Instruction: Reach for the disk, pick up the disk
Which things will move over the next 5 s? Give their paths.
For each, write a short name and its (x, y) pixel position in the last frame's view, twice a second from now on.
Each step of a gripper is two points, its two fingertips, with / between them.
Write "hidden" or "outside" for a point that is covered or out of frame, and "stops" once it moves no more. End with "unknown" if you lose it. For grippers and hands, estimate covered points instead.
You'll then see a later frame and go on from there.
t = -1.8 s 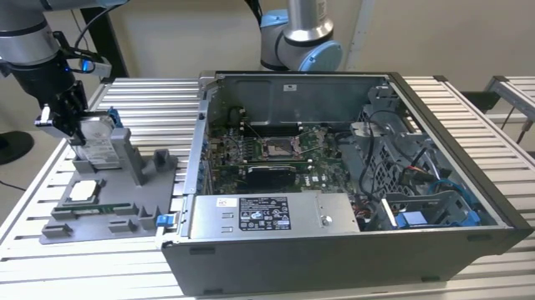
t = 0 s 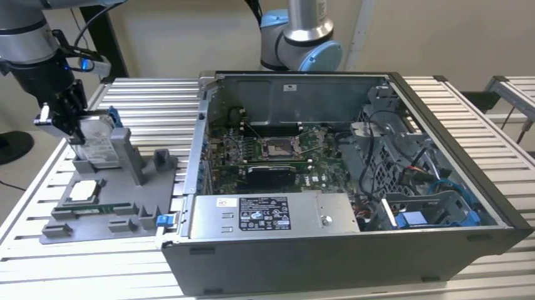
hard disk in blue caddy: (99, 139) (97, 136) (95, 133) (93, 129) (91, 126) (89, 122) (87, 118) (84, 114) (83, 110) (81, 105) (79, 100)
black robot gripper: (76, 143)/(79, 136) (74, 140)/(77, 132) (72, 136)/(75, 129) (70, 132)/(73, 125) (67, 128)/(71, 121) (65, 125)/(68, 117) (62, 121)/(65, 113) (59, 117)/(63, 109) (57, 112)/(60, 104) (54, 107)/(57, 99) (51, 101)/(54, 94)

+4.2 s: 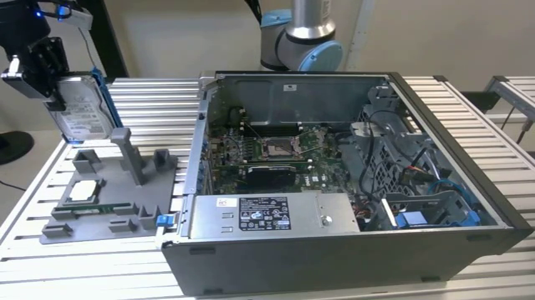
hard disk in blue caddy: (82, 108) (80, 103) (78, 98) (75, 92) (72, 87) (69, 79) (64, 72) (61, 65) (58, 59) (56, 52) (53, 48)
black robot gripper: (56, 110)/(59, 103) (53, 104)/(56, 97) (50, 99)/(53, 92) (46, 93)/(50, 87) (42, 87)/(47, 80) (38, 79)/(42, 73) (33, 72)/(37, 65) (29, 65)/(33, 58) (25, 58)/(29, 52) (21, 51)/(25, 46) (18, 46)/(22, 40)

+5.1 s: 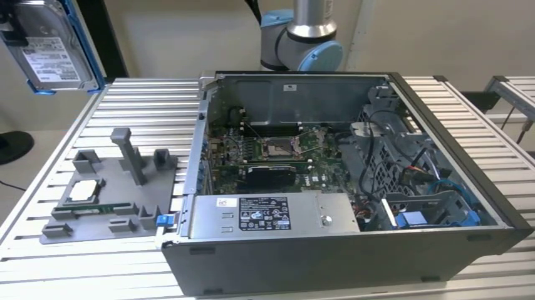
hard disk in blue caddy: (53, 47) (50, 42) (47, 37) (44, 31) (40, 23) (38, 19) (37, 17) (37, 16) (39, 15) (44, 15) (49, 15)
black robot gripper: (18, 45)/(22, 39) (14, 40)/(19, 34) (11, 35)/(16, 29) (7, 28)/(12, 23) (3, 20)/(8, 15) (0, 15)/(5, 10) (0, 13)/(4, 8) (0, 12)/(5, 7) (1, 12)/(6, 7) (6, 12)/(11, 7) (12, 12)/(17, 7)

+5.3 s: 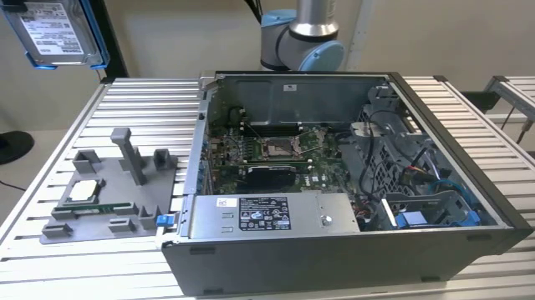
hard disk in blue caddy: (53, 15) (60, 15) (67, 15) (77, 15) (87, 15) (97, 15) (108, 15) (119, 16) (130, 16) (141, 16) (151, 16)
black robot gripper: (15, 12)/(20, 7) (23, 12)/(28, 7) (32, 12)/(37, 7) (42, 12)/(47, 7) (54, 12)/(58, 7) (66, 12)/(70, 7) (78, 12)/(81, 7) (90, 12)/(93, 7) (102, 13)/(105, 7) (115, 13)/(117, 7) (126, 13)/(129, 7)

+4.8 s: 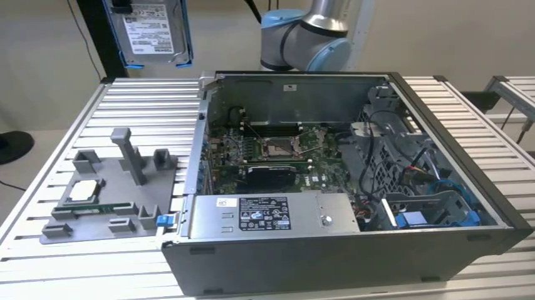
hard disk in blue caddy: (147, 16) (157, 16) (167, 16) (177, 16) (188, 16) (198, 16) (209, 16) (221, 16) (232, 16) (241, 16) (252, 16)
black robot gripper: (122, 13)/(125, 7) (133, 13)/(135, 7) (144, 13)/(146, 7) (155, 13)/(157, 7) (166, 13)/(169, 8) (178, 13)/(180, 8) (190, 13)/(191, 8) (202, 13)/(204, 8) (213, 13)/(214, 8) (223, 13)/(224, 8) (234, 13)/(235, 8)

